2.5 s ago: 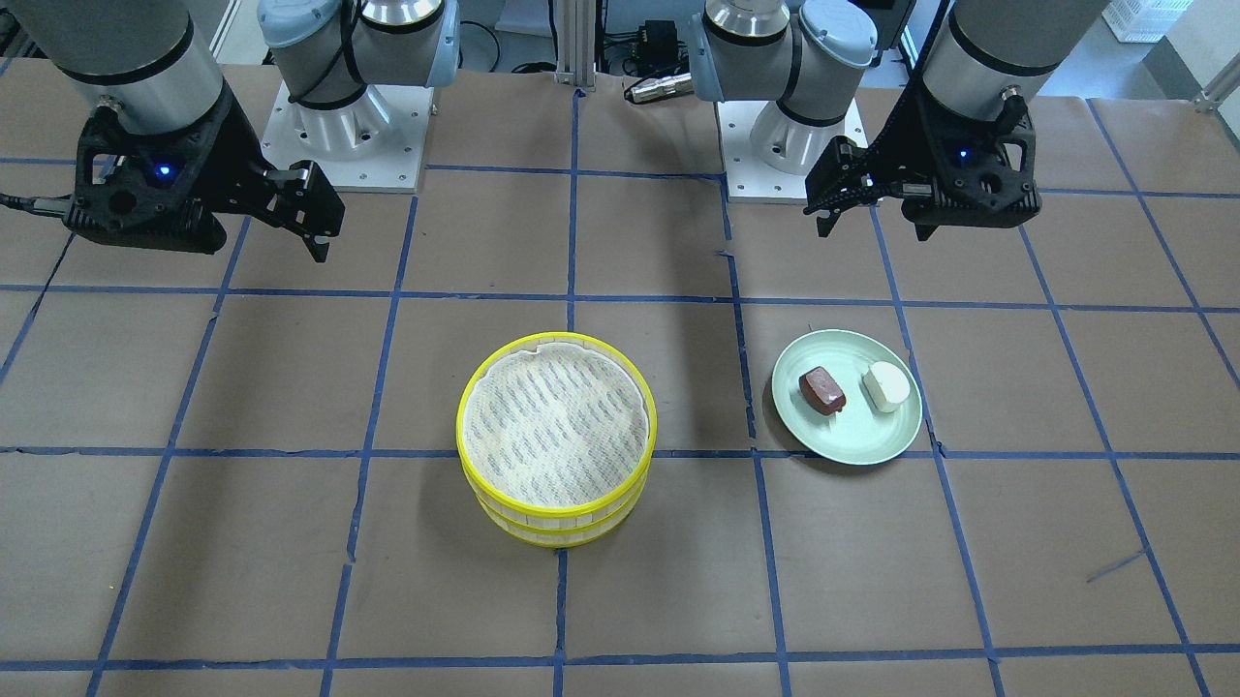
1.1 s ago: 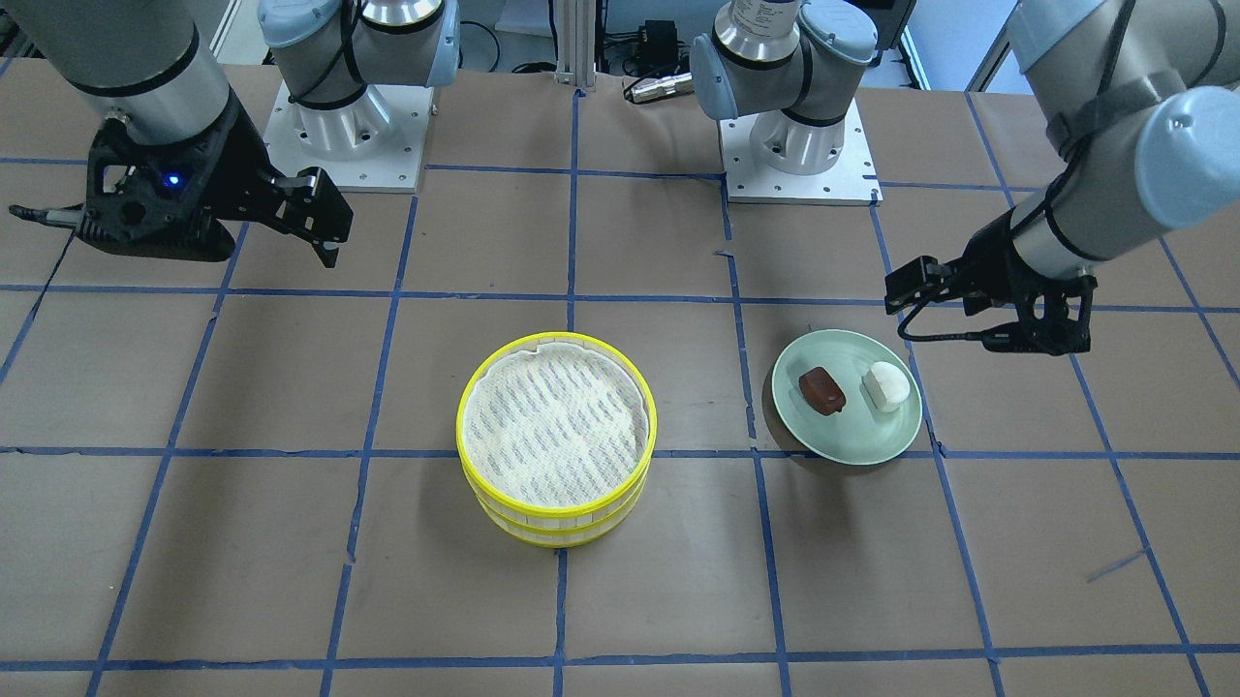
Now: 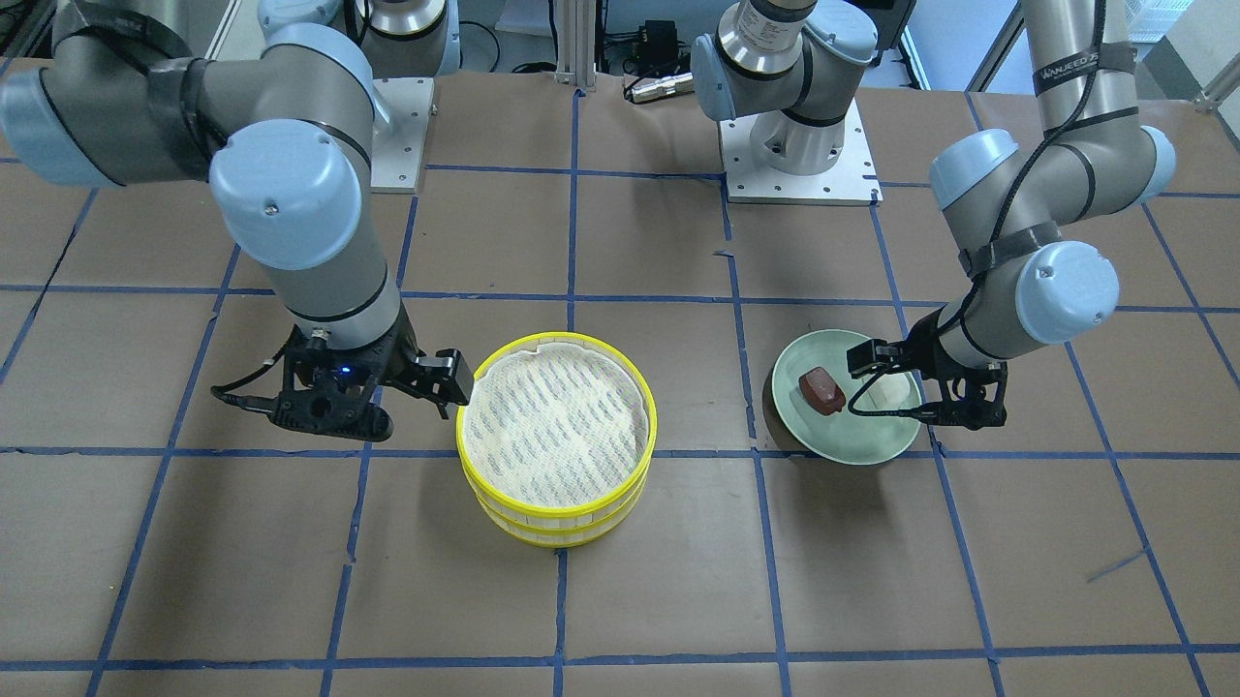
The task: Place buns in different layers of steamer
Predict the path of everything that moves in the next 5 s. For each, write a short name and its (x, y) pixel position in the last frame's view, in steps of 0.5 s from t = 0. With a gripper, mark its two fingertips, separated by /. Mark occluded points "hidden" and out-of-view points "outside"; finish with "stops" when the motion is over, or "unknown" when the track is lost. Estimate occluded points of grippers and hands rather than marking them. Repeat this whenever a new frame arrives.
yellow-rimmed steamer layer: (556, 430) (556, 430) (556, 430) (556, 430) (526, 425) (458, 413) (390, 402) (352, 399) (343, 400) (384, 404) (462, 412)
white bun: (885, 385) (885, 385) (885, 385) (884, 391) (854, 391) (789, 383) (724, 374) (627, 426) (560, 479) (541, 498) (541, 498)
robot's left gripper: (920, 368)/(857, 368) (915, 367)/(860, 367) (890, 371)/(872, 371) (883, 379)/(881, 378) (869, 348)/(868, 347) (833, 334)/(832, 333) (736, 344)/(735, 344) (605, 397)/(597, 397) (619, 407)/(566, 403) (790, 425)/(716, 415) (867, 390)/(804, 389)
robot's right gripper: (468, 415)/(385, 403) (500, 421)/(422, 408) (497, 424)/(424, 411) (486, 424)/(439, 417) (464, 422)/(456, 421) (425, 395)/(417, 394) (290, 398)/(282, 398) (242, 406)/(234, 407) (243, 410)/(235, 410) (248, 408)/(241, 408) (354, 403)/(347, 402)

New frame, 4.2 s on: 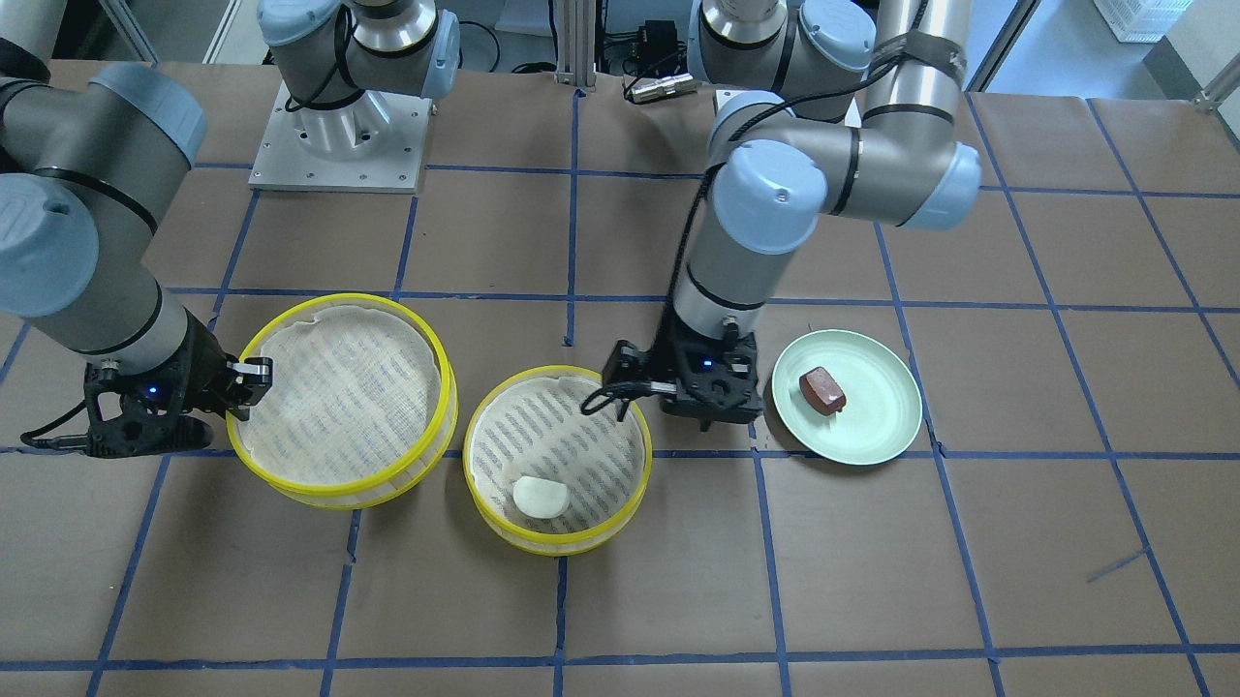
yellow-rimmed steamer layer: (343, 401) (421, 408) (482, 415) (511, 423) (541, 431) (553, 435) stops
brown bun: (821, 389) (821, 389) (824, 392) (831, 401) (838, 409) (808, 418) (761, 419) (731, 399) (701, 382) (672, 367) (643, 352)
robot's left gripper: (687, 421)/(614, 412) (853, 407)/(785, 403) (868, 382)/(807, 383) (861, 379)/(805, 384) (841, 389)/(813, 392) (835, 416)/(828, 417) (753, 412)/(747, 413) (724, 401)/(718, 402) (692, 352)/(686, 352) (668, 342)/(661, 341) (639, 344)/(633, 342)
robot's right gripper: (243, 409)/(235, 410) (285, 406)/(277, 406) (413, 405)/(406, 404) (460, 415)/(453, 415) stops

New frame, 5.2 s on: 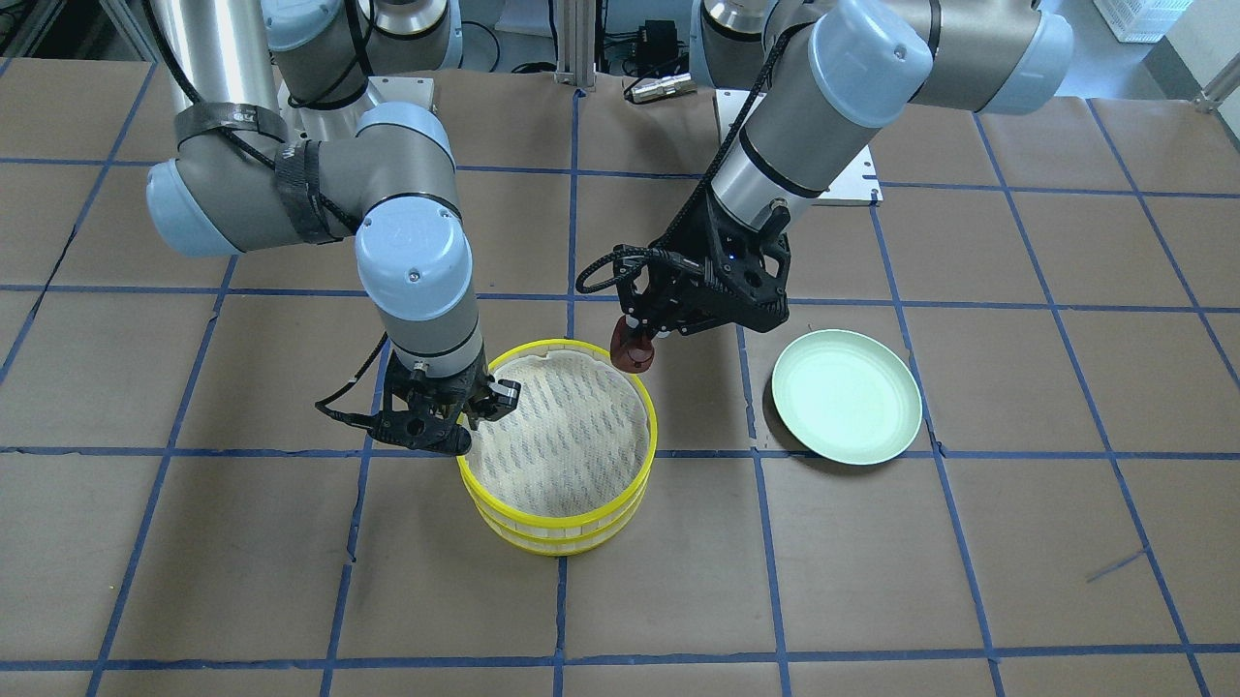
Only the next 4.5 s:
brown bun: (632, 347) (615, 358) (599, 368) (580, 376) (561, 383) (555, 384) (568, 368) (576, 371) stops
robot's left gripper: (634, 344)/(628, 342) (623, 343)/(617, 341) (601, 365)/(595, 362) (579, 387)/(572, 383) (580, 396)/(556, 382) (592, 400)/(544, 372) (607, 401)/(536, 360) (613, 400)/(541, 357) (650, 373)/(574, 337) (763, 304)/(678, 288)
robot's right gripper: (471, 419)/(452, 416) (469, 427)/(402, 417) (388, 354)/(294, 349) (312, 267)/(207, 262) (306, 225)/(200, 220) (313, 229)/(211, 224) (320, 228)/(217, 224) (327, 229)/(225, 226) stops

